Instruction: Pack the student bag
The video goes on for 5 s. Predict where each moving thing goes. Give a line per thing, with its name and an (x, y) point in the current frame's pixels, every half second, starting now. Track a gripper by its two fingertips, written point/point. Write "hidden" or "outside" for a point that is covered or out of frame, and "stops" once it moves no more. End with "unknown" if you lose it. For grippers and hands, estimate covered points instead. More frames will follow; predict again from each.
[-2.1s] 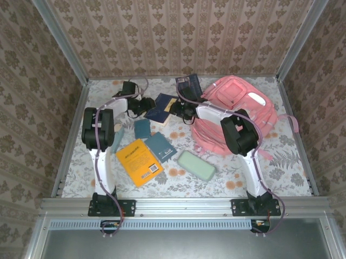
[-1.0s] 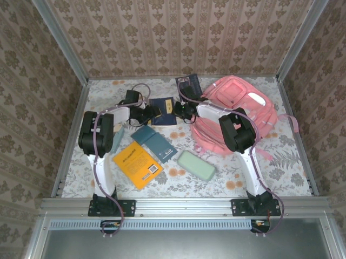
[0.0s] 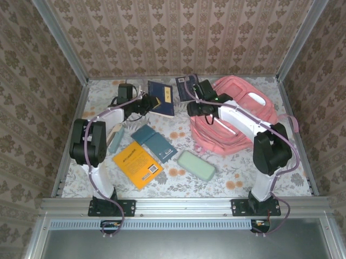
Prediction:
navy book with yellow label: (161, 99) (162, 101) (163, 104) (163, 103) (181, 108) hidden hidden hidden hidden hidden hidden
pink backpack: (234, 115) (233, 115) (233, 115) (216, 118) (212, 114) (211, 112) (214, 112) (222, 118) (232, 121) (237, 121) (237, 121)
robot's left gripper: (159, 104)/(160, 103) (161, 107)/(162, 107) (160, 110)/(161, 109) (160, 108)/(161, 108) (179, 114)/(180, 114) (207, 112)/(208, 111) (205, 121)/(213, 116) (180, 121)/(194, 115) (158, 113)/(171, 106) (148, 112)/(160, 106) (144, 115)/(157, 109)
robot's right gripper: (191, 110)/(201, 108) (207, 130)/(216, 124) (210, 128)/(210, 128) (196, 106)/(196, 106) (197, 93)/(198, 93) (199, 87)/(199, 88) (202, 88)/(202, 88) (208, 94)/(208, 95) (214, 116)/(215, 116) (201, 107)/(206, 107) (191, 97)/(191, 97)

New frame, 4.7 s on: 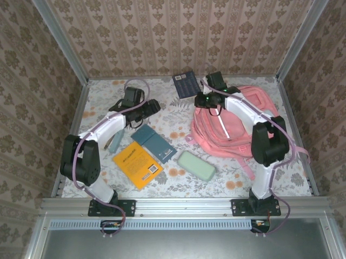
navy book with barcode: (187, 85) (187, 85) (186, 87) (178, 105) (173, 118) (174, 118) (174, 118) (174, 118) (176, 116) (176, 118) (174, 120)
robot's left gripper: (145, 114)/(157, 107) (144, 117)/(157, 111) (143, 117)/(155, 111) (143, 119)/(155, 112) (149, 119)/(159, 114) (155, 122)/(163, 118) (157, 122)/(165, 119) (162, 121)/(168, 117) (165, 116)/(168, 112) (164, 121)/(169, 118) (160, 125)/(167, 124)
robot's right gripper: (196, 103)/(198, 103) (190, 91)/(190, 91) (187, 93)/(187, 93) (174, 116)/(174, 116) (175, 121)/(181, 122) (183, 116)/(189, 118) (182, 118)/(188, 120) stops

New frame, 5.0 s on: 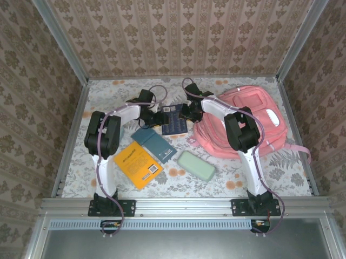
navy book with barcode: (174, 120) (176, 119) (177, 118) (176, 116) (174, 114) (173, 112) (173, 110) (173, 107) (191, 111) (207, 114) (213, 115)
pink backpack: (240, 122) (240, 122) (241, 122) (241, 122) (241, 122) (241, 122) (241, 122) (240, 122) (231, 117) (224, 113) (223, 113)
robot's left gripper: (160, 125)/(167, 124) (162, 123)/(169, 121) (166, 121)/(170, 117) (171, 120)/(175, 117) (170, 122)/(171, 121) (169, 116)/(169, 115) (168, 114)/(169, 114) (168, 112)/(169, 112) (173, 109)/(174, 108) (207, 120)/(208, 119) (211, 118)/(218, 114)
robot's right gripper: (181, 118)/(186, 120) (181, 118)/(186, 120) (183, 117)/(188, 119) (181, 117)/(186, 118) (180, 115)/(187, 117) (201, 120)/(211, 119) (211, 131)/(221, 128) (216, 125)/(217, 125) (210, 99)/(210, 99) (209, 94)/(209, 94) (208, 95)/(208, 95)

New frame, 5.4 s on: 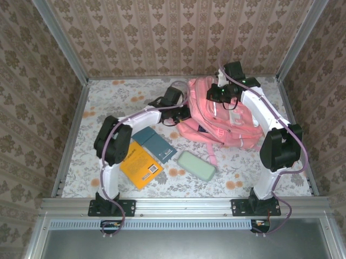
robot's left gripper: (187, 118)/(199, 114) (159, 123)/(172, 118) (130, 143)/(143, 135) (123, 169)/(132, 160) (124, 173)/(130, 167) (125, 174)/(129, 169) stops
robot's right gripper: (208, 97)/(208, 97) (202, 106)/(209, 106) (178, 126)/(185, 125) (152, 152)/(158, 150) (147, 158)/(154, 156) (145, 160)/(152, 157) (142, 153)/(147, 153) (140, 152)/(144, 152) (142, 156)/(147, 155) (143, 163)/(148, 162) (146, 163)/(152, 162)

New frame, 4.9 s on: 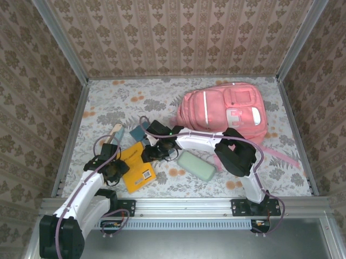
yellow book: (136, 167) (138, 167) (140, 167) (141, 167) (141, 167) (140, 168) (147, 158) (156, 138) (163, 119) (160, 121) (156, 123)
robot's left gripper: (121, 174)/(126, 170) (125, 173)/(129, 169) (126, 173)/(130, 169) (126, 173)/(130, 169) (127, 173)/(132, 169) (127, 172)/(131, 169) (128, 172)/(133, 167) (136, 143)/(143, 134) (153, 121)/(156, 113) (154, 114)/(155, 113) (146, 119)/(147, 118)
robot's right gripper: (144, 162)/(149, 161) (148, 166)/(155, 165) (154, 163)/(161, 162) (149, 164)/(156, 163) (155, 170)/(162, 169) (149, 169)/(155, 169) (144, 166)/(146, 166) (161, 136)/(162, 137) (164, 118)/(165, 119) (165, 119)/(169, 123) (189, 114)/(198, 115)

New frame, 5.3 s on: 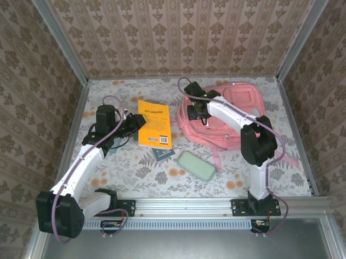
navy book with barcode: hidden hidden (197, 124) (197, 124) (200, 123) (204, 122) hidden hidden hidden hidden hidden
pink backpack: (222, 116) (222, 116) (212, 115) (206, 114) (208, 113) (211, 113) stops
yellow book: (155, 125) (155, 126) (162, 119) (183, 113) hidden hidden hidden hidden hidden hidden hidden
robot's left gripper: (146, 121)/(147, 120) (146, 123)/(147, 121) (151, 117)/(152, 116) (175, 109)/(176, 108) (195, 110)/(201, 105) (173, 112)/(188, 104) (137, 126)/(150, 119) (137, 138)/(148, 133) (140, 141)/(150, 136) (142, 148)/(151, 143) (143, 154)/(152, 149)
robot's right gripper: (193, 116)/(202, 114) (198, 116)/(198, 116) (196, 101)/(196, 101) (198, 97)/(199, 97) (198, 98)/(199, 98) (205, 100)/(205, 100) (199, 111)/(208, 110) (172, 145)/(179, 143) (164, 155)/(172, 155) (166, 154)/(174, 155) (168, 150)/(176, 150)

